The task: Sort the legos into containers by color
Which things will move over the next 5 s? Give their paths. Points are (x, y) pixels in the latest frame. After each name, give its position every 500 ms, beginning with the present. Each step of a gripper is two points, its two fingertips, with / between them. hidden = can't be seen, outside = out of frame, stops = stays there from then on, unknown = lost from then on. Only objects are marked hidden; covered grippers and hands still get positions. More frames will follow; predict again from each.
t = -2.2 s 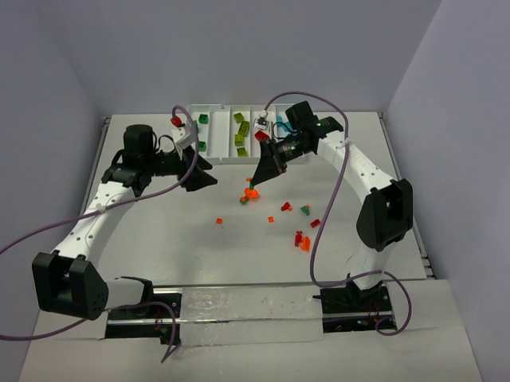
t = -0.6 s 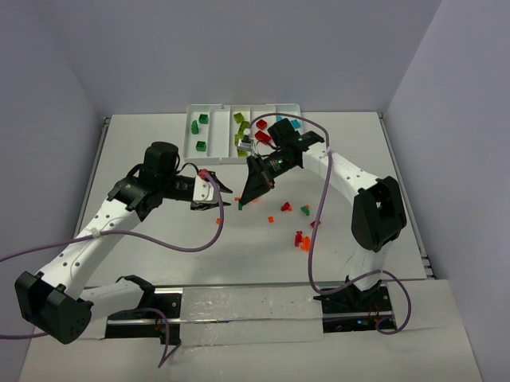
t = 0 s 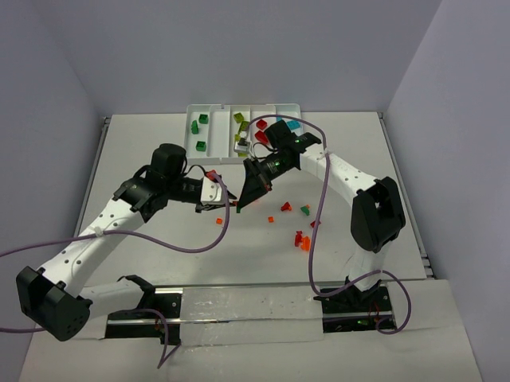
small orange lego plate: (236, 203) (236, 203) hidden hidden hidden hidden (219, 138) stops
small green lego: (238, 208) (239, 208) (252, 199) (263, 185) (267, 172) (261, 159) (249, 147) (228, 146) (219, 152) (213, 155) (213, 155)
robot's left gripper: (237, 199)/(236, 204) (237, 202)/(237, 203) (219, 208)/(219, 209) (223, 125)/(224, 126) (218, 128)/(219, 129) (213, 131)/(218, 132) (209, 136)/(219, 139) (204, 140)/(215, 148) (205, 151)/(216, 158) (211, 153)/(216, 157) (211, 153)/(212, 154)
robot's right gripper: (238, 206)/(238, 206) (239, 205)/(239, 205) (252, 199)/(252, 200) (266, 180)/(268, 180) (268, 171)/(271, 171) (261, 157)/(264, 157) (250, 145)/(253, 146) (225, 145)/(227, 147) (216, 151)/(218, 152) (213, 154)/(215, 156) (214, 149)/(223, 157)

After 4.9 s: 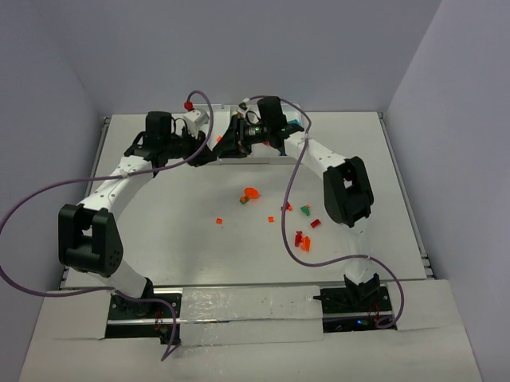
small green lego: (213, 155) hidden hidden hidden (194, 142) (194, 142) (194, 142) hidden hidden hidden hidden
red rectangular lego brick: (315, 224) (315, 224) (315, 224) (315, 224) (315, 224) (315, 224) hidden hidden hidden (257, 149) (256, 149)
robot's left gripper: (214, 156)/(216, 157) (191, 132)/(192, 133) (192, 137)/(194, 137) (191, 139)/(203, 141) (205, 137)/(216, 140) (209, 134)/(218, 138) (209, 139)/(218, 143) (202, 145)/(217, 151) (183, 134)/(205, 137) (185, 139)/(205, 145) (188, 139)/(208, 145)
robot's right gripper: (213, 152)/(217, 156) (257, 132)/(271, 140) (295, 166)/(314, 161) (317, 208)/(328, 201) (319, 219)/(320, 203) (318, 229)/(314, 215) (316, 230)/(314, 223) (285, 157)/(286, 153) (254, 137)/(257, 135) (255, 143)/(264, 139) (264, 163)/(272, 157)

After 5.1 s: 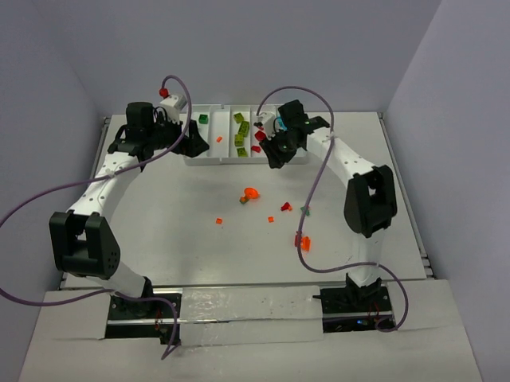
small red sloped lego: (285, 206) (285, 206) (285, 206) (285, 206) (285, 205) (284, 204) (281, 200) (272, 197) (260, 195) (249, 193) (252, 168)
robot's left gripper: (190, 139)/(209, 146) (195, 142)/(213, 150) (197, 144)/(214, 152) (196, 144)/(214, 152) (196, 143)/(213, 152) (195, 143)/(213, 152) (200, 150)/(217, 155) (228, 173)/(238, 173) (245, 186)/(252, 185) (250, 190)/(253, 189) (245, 170)/(246, 170)
robot's right gripper: (270, 167)/(276, 160) (289, 200)/(292, 193) (293, 214)/(295, 210) (287, 213)/(293, 208) (287, 208)/(291, 205) (288, 208)/(290, 206) (287, 206)/(288, 206) (261, 191)/(261, 190) (254, 194)/(254, 193) (254, 192)/(254, 192) (268, 199)/(268, 198)

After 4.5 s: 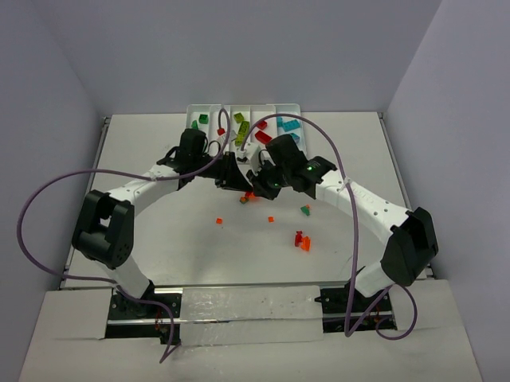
small red sloped lego: (249, 193) (252, 166) (256, 140) hidden (263, 146) hidden hidden hidden (263, 146) stops
robot's left gripper: (251, 189)/(252, 189) (244, 161)/(245, 161) (257, 137)/(258, 137) (254, 134)/(263, 136) (237, 118)/(253, 120) (150, 114)/(172, 113) (146, 132)/(165, 127) (148, 133)/(166, 128) (163, 149)/(181, 147) (168, 149)/(187, 148) (166, 149)/(186, 148)
robot's right gripper: (254, 193)/(255, 192) (271, 199)/(272, 198) (289, 191)/(289, 190) (280, 194)/(281, 193) (276, 148)/(277, 148) (231, 138)/(231, 138) (216, 145)/(219, 143) (210, 142)/(222, 135) (273, 169)/(280, 162) (311, 227)/(314, 225) (312, 237)/(318, 232)

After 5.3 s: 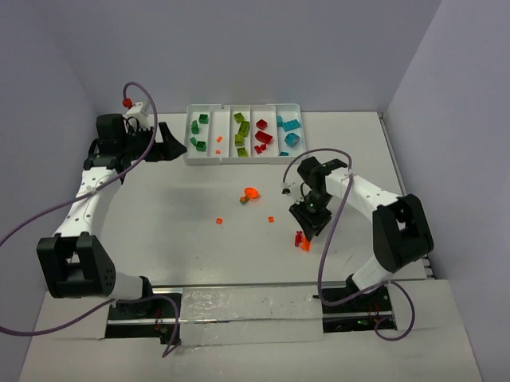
long red lego: (298, 239) (298, 239) (294, 238) (292, 237) (292, 237) (292, 237) (277, 221) (262, 205) (246, 189) (246, 188) (245, 182)
orange round lego piece: (305, 244) (305, 244) (303, 241) (302, 239) (302, 239) (302, 239) (286, 222) (270, 205) (254, 189) (253, 188) (259, 185)
robot's left gripper: (166, 149)/(186, 148) (167, 150)/(186, 149) (167, 150)/(186, 149) (166, 150)/(186, 149) (166, 150)/(186, 149) (166, 150)/(186, 148) (166, 150)/(186, 149) (206, 170)/(218, 177) (228, 186)/(239, 189) (236, 184)/(244, 186) (244, 186)/(245, 186)
robot's right gripper: (308, 240)/(315, 235) (301, 237)/(307, 233) (292, 228)/(297, 224) (299, 227)/(306, 222) (301, 233)/(308, 227) (299, 236)/(304, 232) (301, 234)/(301, 234) (271, 196)/(271, 196) (253, 190)/(253, 190) stops

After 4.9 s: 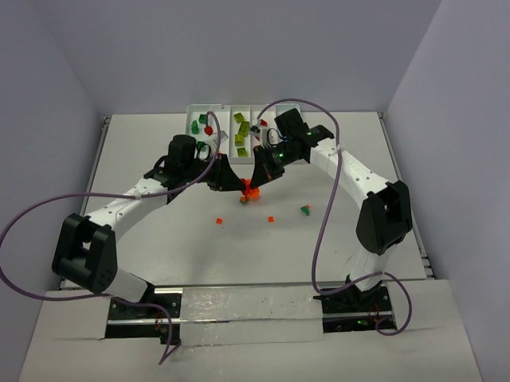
long red lego: (245, 187) (243, 164) (250, 148) (259, 141) (258, 144) (257, 144) (257, 144) hidden hidden hidden (257, 144)
orange round lego piece: (253, 187) (284, 175) (298, 170) (300, 169) (298, 165) (275, 148) (228, 136) (221, 146) (216, 146) stops
robot's left gripper: (244, 186)/(246, 186) (234, 185)/(236, 186) (250, 131)/(253, 132) (260, 138)/(262, 139) (256, 139)/(267, 142) (223, 86)/(244, 91) (145, 122)/(166, 118) (145, 123)/(166, 120) (149, 132)/(169, 128) (150, 142)/(171, 140) (152, 144)/(172, 143)
robot's right gripper: (250, 187)/(250, 187) (280, 170)/(280, 170) (298, 171)/(298, 171) (298, 169)/(298, 169) (298, 169)/(298, 169) (277, 145)/(277, 145) (222, 139)/(222, 139) (217, 140)/(221, 141) (216, 143)/(230, 145) (288, 170)/(298, 165) (309, 214)/(317, 210)

